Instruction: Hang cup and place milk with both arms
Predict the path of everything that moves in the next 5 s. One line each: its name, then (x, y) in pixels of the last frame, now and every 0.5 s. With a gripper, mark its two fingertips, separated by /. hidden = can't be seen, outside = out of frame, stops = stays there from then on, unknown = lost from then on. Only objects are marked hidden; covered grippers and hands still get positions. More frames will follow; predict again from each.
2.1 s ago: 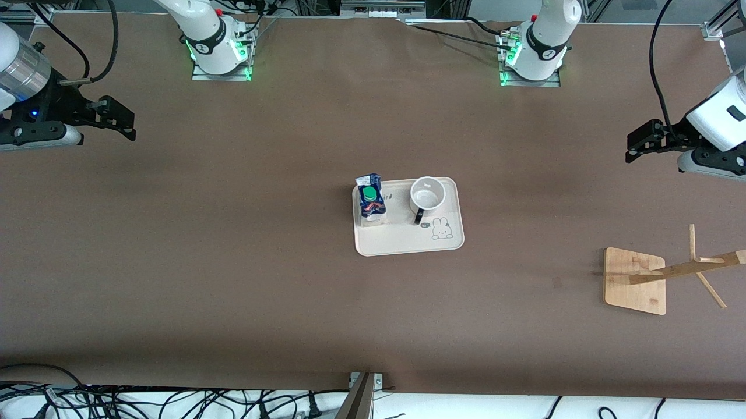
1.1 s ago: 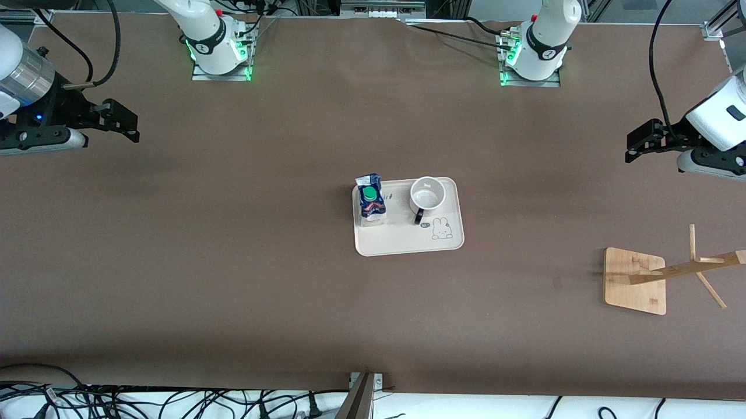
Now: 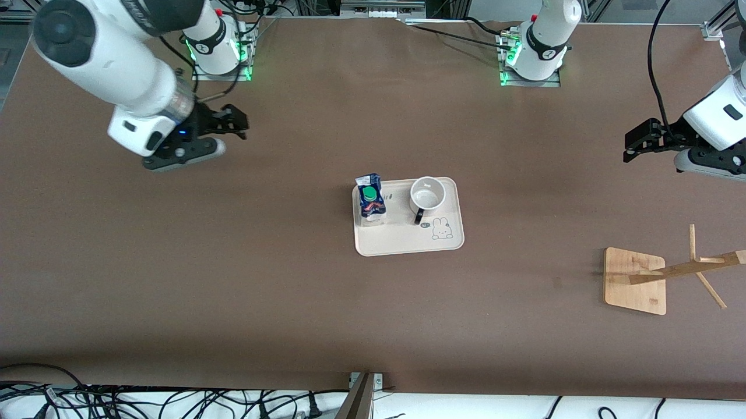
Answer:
blue and white milk carton: (371, 199) (371, 199) (371, 199) (371, 199) (371, 199) (371, 199) (320, 206) (256, 215) (202, 220) (202, 211) (203, 208)
robot's left gripper: (626, 158)/(675, 168) (628, 159)/(676, 168) (626, 159)/(675, 169) (628, 166)/(677, 178) (629, 166)/(678, 178) (629, 166)/(678, 178) (630, 166)/(679, 178) (630, 166)/(679, 178) (591, 143)/(633, 158) (506, 172)/(540, 187) (417, 172)/(447, 185)
robot's right gripper: (200, 147)/(240, 136) (299, 176)/(337, 166) (345, 192)/(381, 184) (352, 190)/(387, 182) (358, 191)/(386, 185) (362, 193)/(379, 189) (327, 187)/(347, 183) (217, 217)/(239, 213) (175, 211)/(194, 209) (180, 202)/(200, 200) (175, 202)/(205, 198)

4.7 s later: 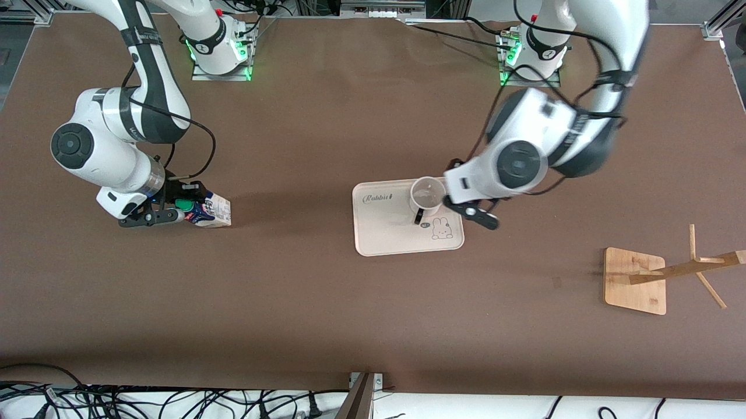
white smiley mug: (427, 196) (427, 196) (431, 195) (438, 194) (486, 193) hidden hidden (613, 183) (637, 184) (653, 191) (657, 204)
robot's left gripper: (463, 173)/(495, 189) (402, 171)/(431, 182) (405, 180)/(427, 187) (420, 186)/(423, 186) (464, 191)/(467, 191) (528, 199)/(530, 199) (579, 184)/(582, 185) (600, 173)/(603, 174) (636, 170)/(639, 170) (650, 175)/(652, 176) (657, 188)/(660, 189)
robot's right gripper: (180, 202)/(201, 200) (171, 202)/(205, 198) (159, 202)/(195, 197) (111, 175)/(153, 166) (82, 158)/(130, 148) (77, 155)/(126, 146) (76, 154)/(124, 145) (71, 152)/(118, 144) (72, 152)/(119, 144) (71, 155)/(118, 147) (69, 157)/(117, 149)

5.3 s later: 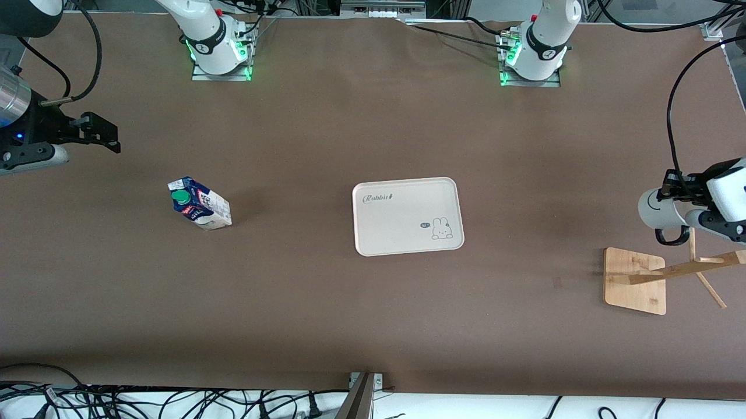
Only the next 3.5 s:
white smiley mug: (662, 212) (667, 219) (674, 236) (689, 240) (684, 247) (681, 262) stops
robot's left gripper: (659, 194)/(662, 196) (663, 200)/(665, 201) (671, 220)/(674, 221) (684, 224)/(687, 225) (682, 222)/(701, 227) (629, 191)/(673, 210) (620, 168)/(669, 186) (597, 178)/(646, 191)

